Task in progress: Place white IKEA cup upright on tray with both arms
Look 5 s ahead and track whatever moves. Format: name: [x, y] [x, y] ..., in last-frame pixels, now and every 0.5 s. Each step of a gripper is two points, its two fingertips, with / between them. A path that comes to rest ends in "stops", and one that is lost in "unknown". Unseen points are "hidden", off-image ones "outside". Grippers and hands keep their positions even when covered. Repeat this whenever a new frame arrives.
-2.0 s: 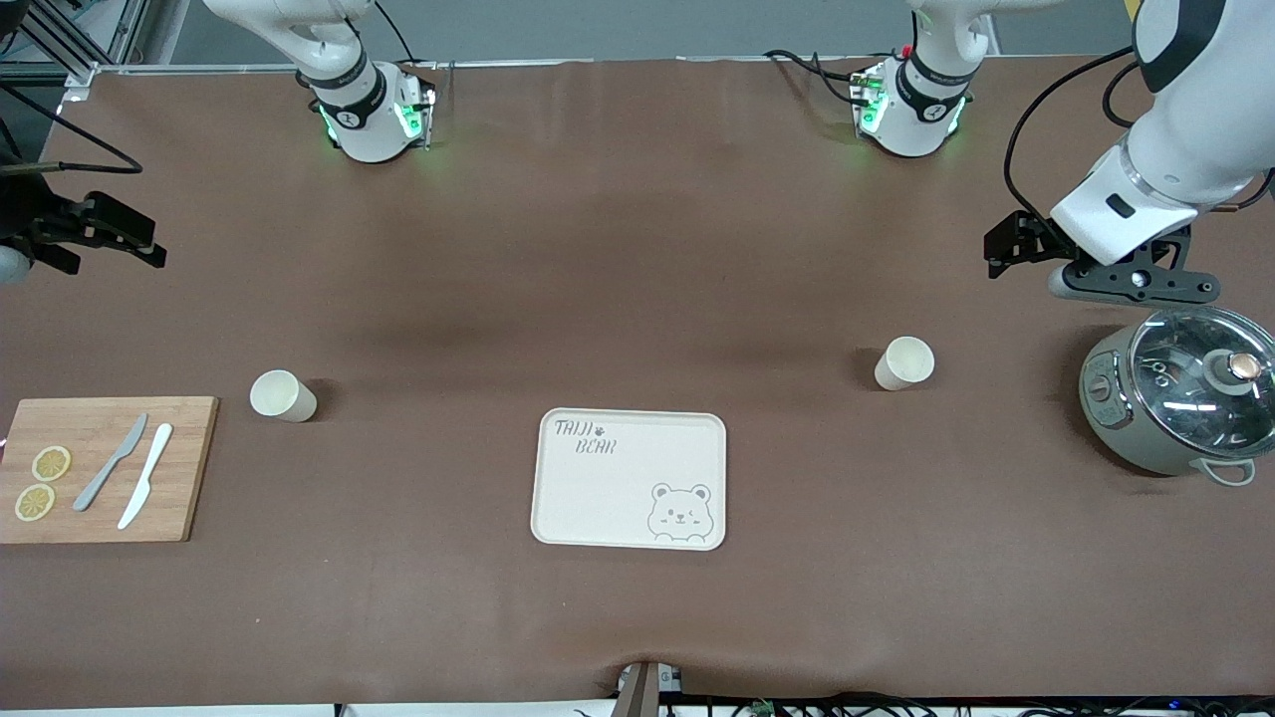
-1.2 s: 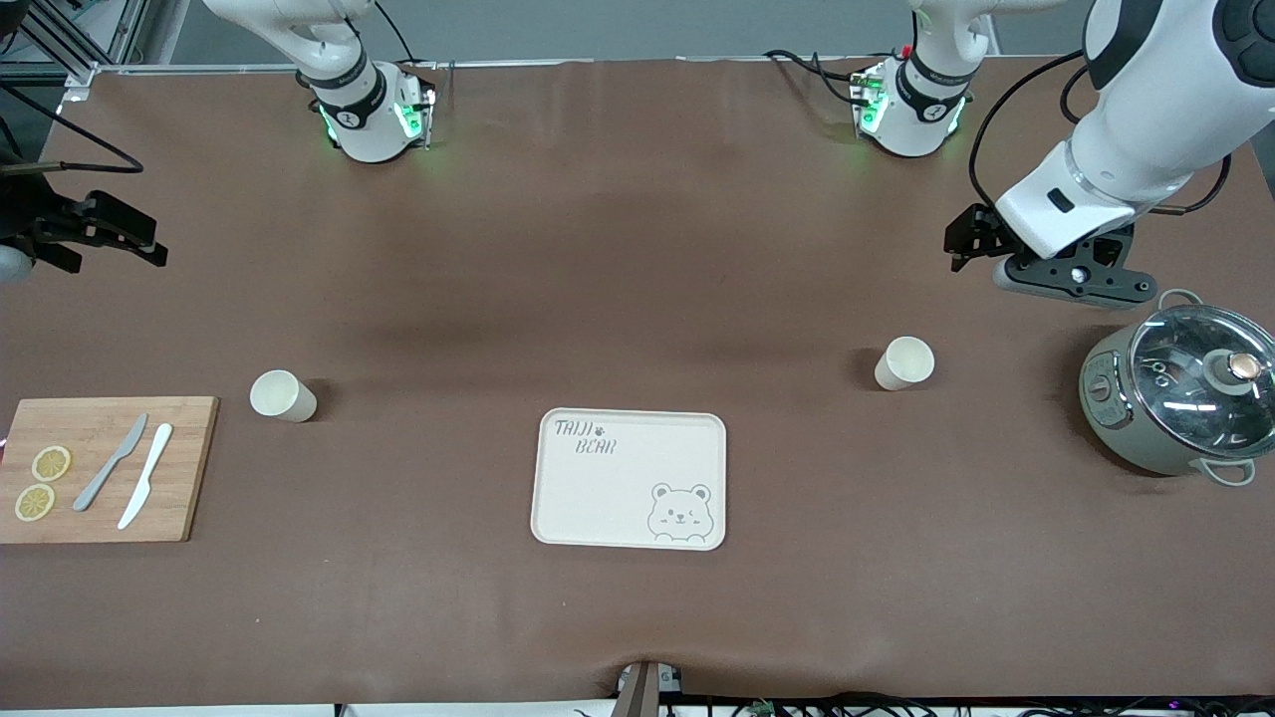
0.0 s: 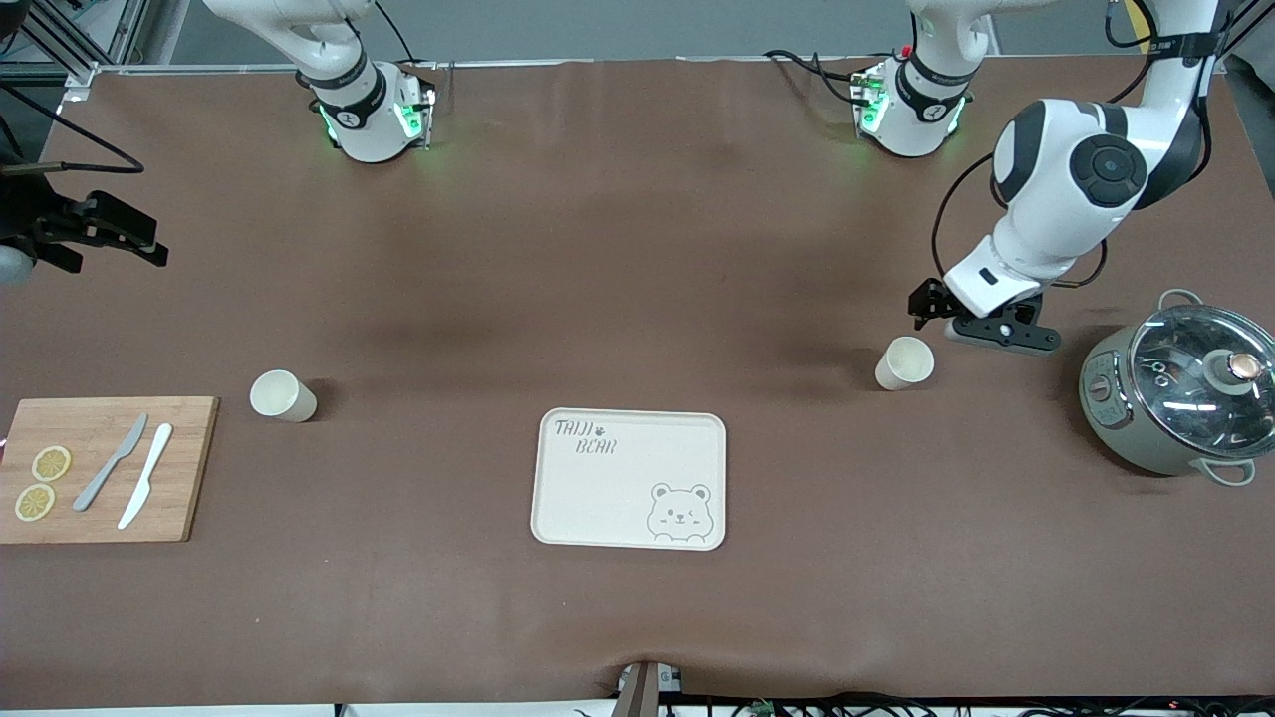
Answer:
white cup: [904, 363] [904, 363] [904, 363] [904, 363] [904, 363] [904, 363] [904, 363] [904, 363] [904, 366] [908, 373] [885, 379]
robot's left gripper: [919, 323]/[980, 334] [920, 342]/[977, 352] [899, 361]/[952, 372] [898, 363]/[950, 373] [917, 365]/[970, 375] [916, 365]/[968, 376] [907, 364]/[959, 376] [902, 367]/[940, 376] [919, 374]/[921, 374] [921, 378]/[924, 379] [931, 395]/[934, 395]
robot's right gripper: [84, 265]/[164, 259] [85, 265]/[164, 259] [85, 265]/[164, 259] [85, 265]/[164, 259] [87, 266]/[166, 260] [87, 266]/[166, 260] [88, 265]/[166, 259] [91, 270]/[168, 265] [102, 284]/[176, 280] [118, 296]/[189, 293] [126, 308]/[195, 306]

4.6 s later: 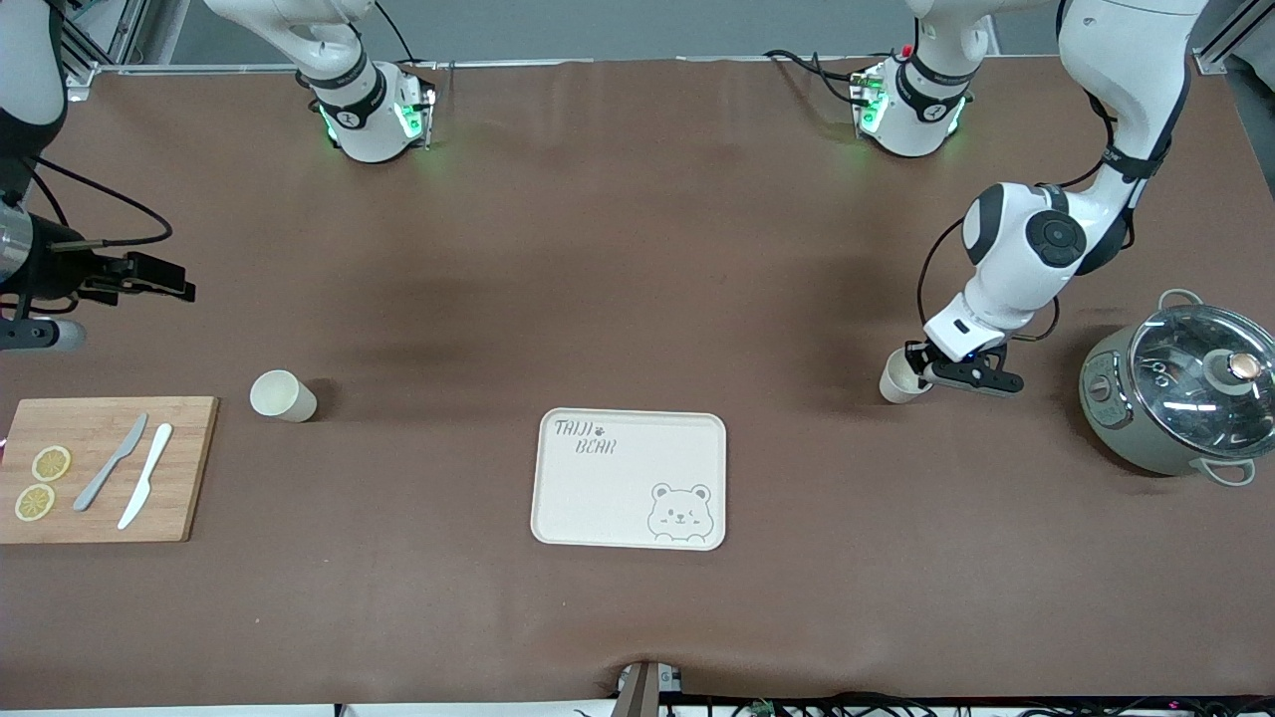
white cup: [908, 374] [879, 381] [850, 387] [801, 405] [747, 433] [713, 445] [687, 452] [668, 457] stops
robot's left gripper: [923, 382]/[926, 383] [926, 396]/[929, 397] [882, 395]/[885, 395] [823, 416]/[826, 416] [768, 448]/[771, 448] [730, 466]/[733, 467] [701, 462]/[704, 462] [686, 463]/[688, 463] [681, 466]/[683, 466] [680, 466]/[683, 466] [670, 467]/[693, 468]
robot's right gripper: [120, 298]/[191, 294] [125, 309]/[193, 308] [146, 328]/[211, 327] [172, 344]/[232, 348] [192, 356]/[248, 360] [205, 369]/[257, 376] [223, 382]/[264, 388] [245, 390]/[265, 393] [259, 391]/[260, 391] stops

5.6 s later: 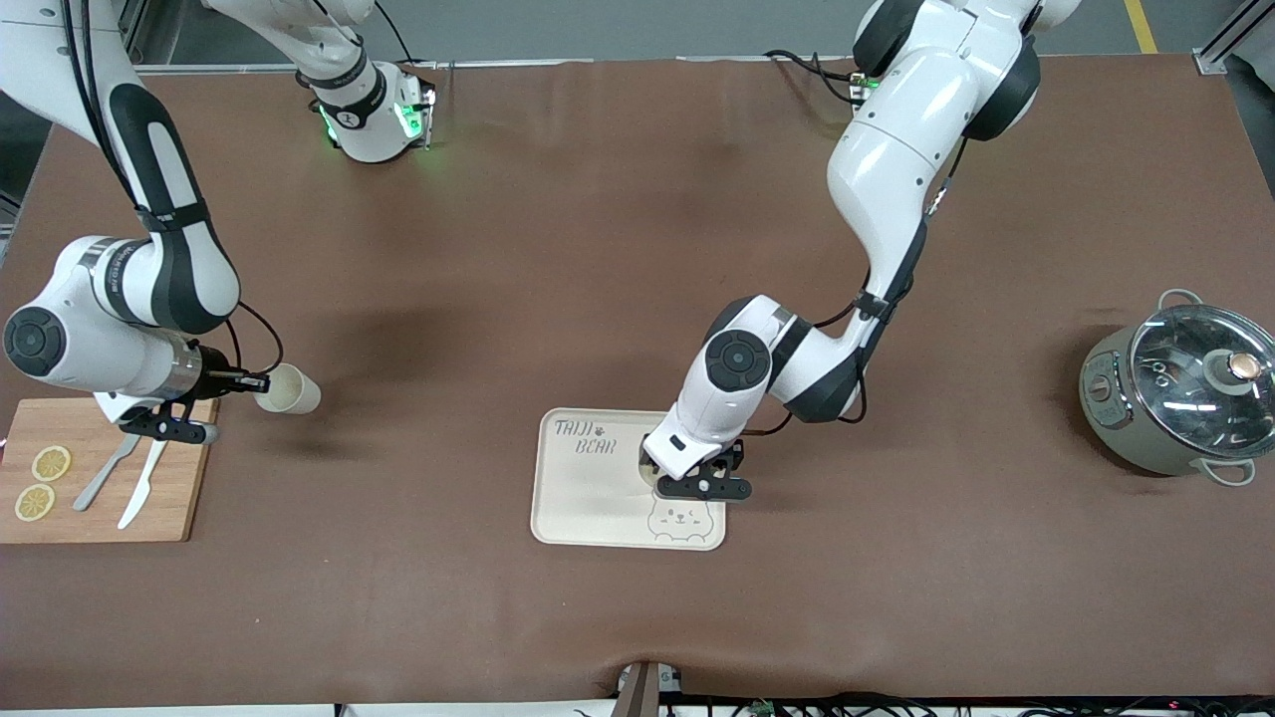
white cup: [287, 388] [297, 388] [323, 392] [358, 398] [407, 409] [457, 420] [491, 429] [526, 433] [552, 440] [561, 443] [562, 444]
robot's left gripper: [657, 466]/[706, 468] [657, 467]/[712, 470] [677, 451]/[736, 453] [729, 413]/[794, 420] [845, 384]/[917, 398] [943, 354]/[1014, 375] [982, 333]/[1054, 352] [998, 322]/[1070, 340] [994, 308]/[1064, 325] [1004, 286]/[1073, 301] [1027, 270]/[1100, 286]
robot's right gripper: [262, 385]/[263, 385] [272, 384]/[273, 384] [299, 385]/[301, 386] [331, 388]/[332, 389] [389, 394]/[390, 395] [444, 407]/[445, 408] [477, 409]/[478, 410] [520, 415]/[521, 416] [545, 424]/[546, 425] stops

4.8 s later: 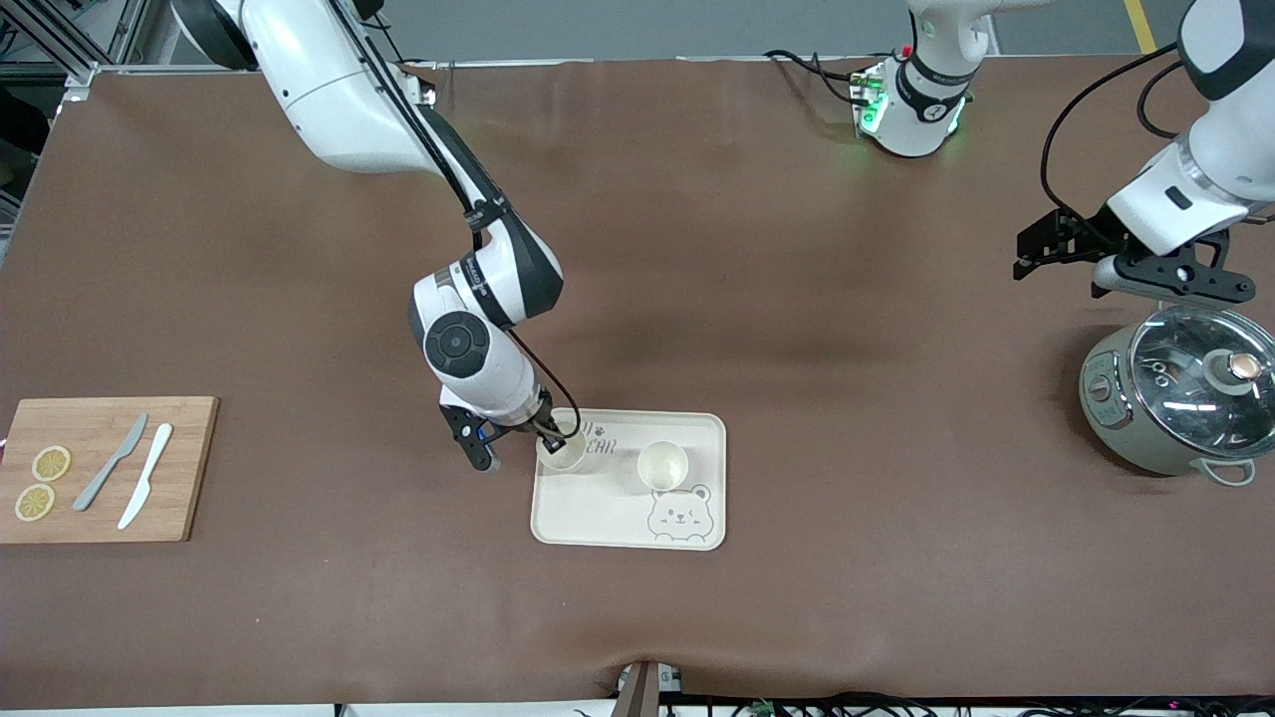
robot's left gripper: [1018, 274]/[1089, 290] [1035, 271]/[1110, 286] [1041, 280]/[1118, 295] [1043, 282]/[1120, 297] [1056, 275]/[1136, 290] [1045, 288]/[1130, 303] [1043, 293]/[1127, 305] [1041, 292]/[1125, 305] stops
robot's right gripper: [551, 429]/[552, 430] [550, 425]/[556, 434] [539, 410]/[567, 452] [513, 391]/[545, 438] [480, 380]/[512, 431] [423, 377]/[455, 432] [335, 360]/[383, 403] [276, 347]/[339, 373] [163, 340]/[238, 347] [116, 302]/[196, 302] [109, 275]/[190, 273]

